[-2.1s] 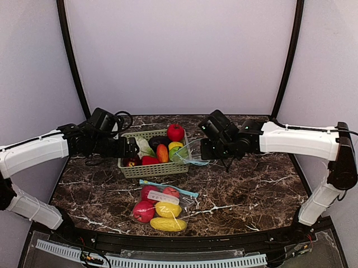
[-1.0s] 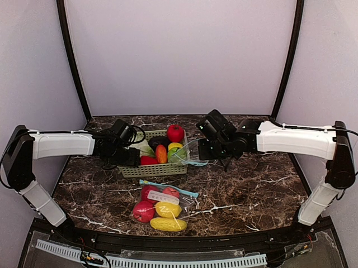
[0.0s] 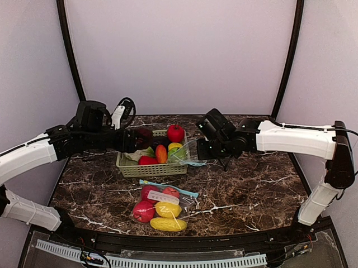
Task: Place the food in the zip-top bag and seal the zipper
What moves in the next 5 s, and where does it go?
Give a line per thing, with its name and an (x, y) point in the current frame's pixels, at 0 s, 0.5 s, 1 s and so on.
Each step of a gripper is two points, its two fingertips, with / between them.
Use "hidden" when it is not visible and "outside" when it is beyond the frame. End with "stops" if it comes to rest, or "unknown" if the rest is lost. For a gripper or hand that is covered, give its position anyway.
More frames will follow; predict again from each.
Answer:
clear zip-top bag with blue zipper: (195, 155) (196, 154) (195, 153) (195, 153) (192, 154) (189, 155) (186, 156) (183, 159) (181, 161) (180, 163) (184, 162)
dark red apple: (142, 138) (190, 146) (187, 147) (184, 149) (182, 150) (181, 151) (180, 152) (180, 158) (180, 163) (180, 164) (183, 164)
robot's left gripper: (136, 137)/(148, 140) (184, 142)/(192, 148) (184, 142)/(194, 149) (176, 146)/(186, 154) (175, 145)/(188, 152) (174, 149)/(187, 156) (169, 146)/(184, 154) (167, 145)/(186, 156) (160, 143)/(179, 151) (168, 149)/(187, 155) (169, 148)/(190, 155)
robot's right gripper: (203, 150)/(203, 150) (201, 149)/(201, 149) (202, 149)/(202, 149) (200, 148)/(200, 148) (196, 149)/(196, 149) (192, 151)/(193, 151) (188, 156)/(189, 156) (190, 154)/(190, 154) (189, 154)/(189, 154) (188, 154)/(188, 154) (194, 153)/(194, 153)

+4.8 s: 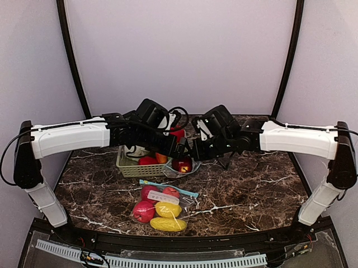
orange-red mango: (162, 154) (162, 154) hidden hidden (162, 154) (162, 154) (162, 154) (162, 154) (161, 151) (161, 139) (173, 162)
robot's left gripper: (169, 146)/(190, 152) (167, 154)/(188, 161) (162, 155)/(183, 164) (167, 153)/(188, 161) (151, 137)/(170, 138) (149, 147)/(164, 146) (153, 154)/(166, 153) (155, 156)/(166, 155) (156, 154)/(164, 154) (154, 136)/(162, 136) (168, 165)/(174, 166)
robot's right gripper: (191, 154)/(191, 154) (196, 151)/(196, 151) (197, 150)/(197, 150) (198, 151)/(198, 151) (198, 151)/(198, 151) (198, 151)/(198, 151) (197, 152)/(198, 152) (197, 152)/(197, 152) (197, 152)/(197, 152) (195, 151)/(195, 151) (192, 149)/(193, 149)

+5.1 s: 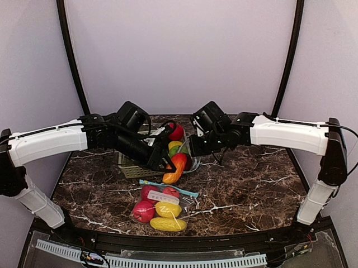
clear zip-top bag with blue zipper: (185, 158) (183, 160) (186, 162) (188, 165) (192, 167) (194, 169) (196, 169) (197, 169) stops
dark red apple: (183, 162) (182, 164) (184, 165) (187, 166) (191, 168) (194, 169) (196, 170) hidden hidden (194, 173) (194, 173)
orange-red mango: (176, 168) (178, 167) (179, 167) (180, 166) (183, 168) (186, 169) (188, 168) (192, 168) (192, 168) (189, 165) (187, 165)
robot's left gripper: (168, 169)/(174, 170) (167, 165)/(174, 166) (171, 167)/(177, 167) (174, 166)/(180, 168) (177, 167)/(183, 169) (181, 170)/(186, 171) (182, 168)/(188, 169) (187, 165)/(193, 166) (188, 169)/(194, 172) (182, 164)/(194, 171) (168, 162)/(182, 168)
robot's right gripper: (192, 149)/(193, 149) (185, 152)/(185, 152) (185, 159)/(185, 159) (191, 159)/(191, 159) (195, 163)/(198, 163) (199, 164)/(213, 162) (207, 160)/(216, 159) (209, 161)/(209, 161) (203, 167)/(204, 167) (202, 165)/(203, 165) (201, 164)/(202, 164)

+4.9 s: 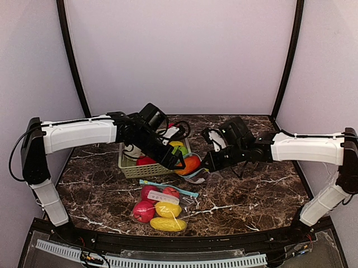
orange-red mango: (187, 165) (187, 165) (186, 166) (186, 166) (187, 166) (187, 167) (188, 168) (189, 172) (189, 177) (195, 176) (200, 176)
robot's left gripper: (170, 160)/(185, 168) (170, 170)/(179, 169) (176, 165)/(183, 163) (172, 170)/(180, 168) (175, 168)/(182, 166) (177, 172)/(183, 170) (179, 173)/(183, 172) (182, 174)/(185, 174) (181, 177)/(183, 178) (188, 174)/(189, 175) (193, 175)/(194, 176)
robot's right gripper: (202, 164)/(202, 164) (200, 164)/(201, 164) (200, 164)/(200, 164) (200, 164)/(200, 164) (200, 164)/(200, 164) (200, 164)/(200, 164) (199, 165)/(200, 165) (195, 168)/(195, 168) (195, 169)/(195, 169) (193, 169)/(193, 169) (193, 172)/(193, 172)

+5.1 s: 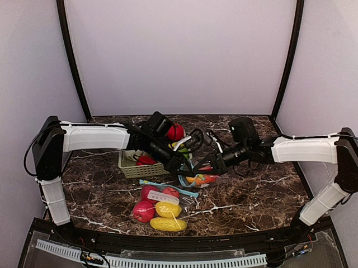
clear zip-top bag with blue zipper: (200, 175) (195, 175) (191, 175) (192, 176) (192, 176) (186, 176) (179, 176) (173, 175) stops
dark red apple: hidden (186, 175) (184, 176) (184, 177) (184, 177) (178, 176) (173, 176) (167, 175) stops
orange-red mango: (200, 176) (193, 179) (191, 179) (193, 180) (194, 180) (190, 180) (186, 180) (182, 180) stops
robot's left gripper: (194, 174)/(195, 176) (179, 169)/(184, 174) (159, 165)/(169, 169) (166, 172)/(174, 172) (170, 176)/(170, 176) (159, 174)/(159, 174) (155, 173)/(155, 173) stops
robot's right gripper: (193, 172)/(193, 172) (197, 169)/(197, 169) (195, 169)/(195, 169) (196, 171)/(196, 171) (196, 170)/(196, 170) (202, 161)/(208, 157) (197, 187)/(201, 182) (194, 183)/(197, 180) (190, 184)/(193, 180) (188, 186)/(192, 181) (190, 182)/(191, 181)

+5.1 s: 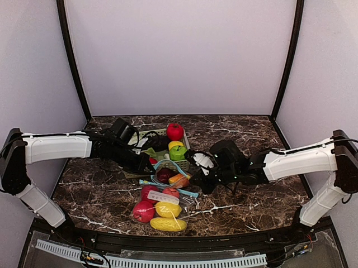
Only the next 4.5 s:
clear zip-top bag with blue zipper: (171, 175) (173, 174) (178, 178) (181, 179) (181, 180) (181, 180) (181, 179) (183, 179) (187, 178) (189, 178)
orange-red mango: (181, 180) (182, 180) (183, 182) (185, 184) (185, 185) (184, 186) (184, 184) (186, 183) (190, 181) (191, 180)
robot's left gripper: (154, 172)/(154, 172) (144, 151)/(156, 159) (178, 161)/(179, 173) (191, 168)/(191, 176) (192, 172)/(192, 178) (192, 170)/(193, 179) (192, 174)/(192, 176) (192, 173)/(192, 174) (194, 167)/(194, 169) (194, 165)/(194, 167)
robot's right gripper: (190, 182)/(190, 181) (188, 180)/(188, 179) (189, 181)/(189, 181) (190, 179)/(190, 179) (192, 180)/(192, 179) (192, 180)/(192, 180) (193, 179)/(193, 179) (195, 177)/(195, 177) (198, 172)/(198, 171) (199, 170)/(199, 170)

